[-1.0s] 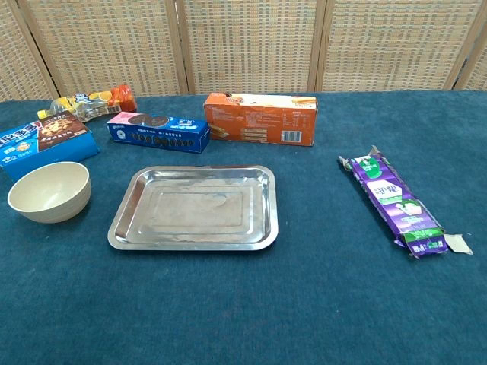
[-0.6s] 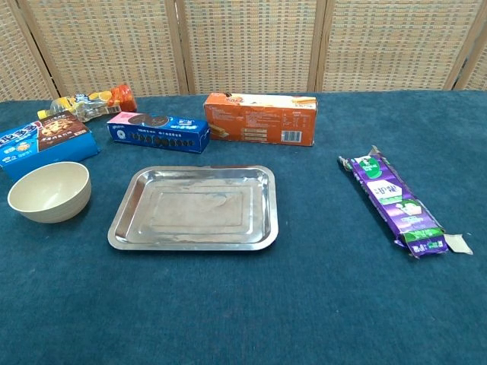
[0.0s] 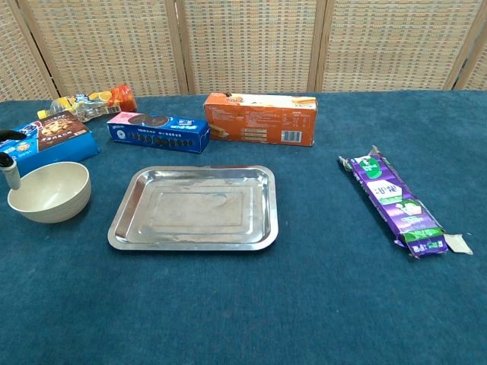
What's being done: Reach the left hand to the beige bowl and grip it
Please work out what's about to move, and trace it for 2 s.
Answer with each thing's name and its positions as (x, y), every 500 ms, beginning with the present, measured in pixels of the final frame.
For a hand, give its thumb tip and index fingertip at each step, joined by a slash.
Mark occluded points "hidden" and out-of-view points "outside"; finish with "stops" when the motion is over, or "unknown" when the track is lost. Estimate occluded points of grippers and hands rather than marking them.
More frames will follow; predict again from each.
beige bowl: (50, 192) (52, 191) (50, 173) (152, 169) (202, 182)
left robot hand: (0, 213)/(16, 188) (19, 213)/(25, 207) (26, 193)/(30, 183) (127, 189)/(131, 181) (170, 215)/(189, 187)

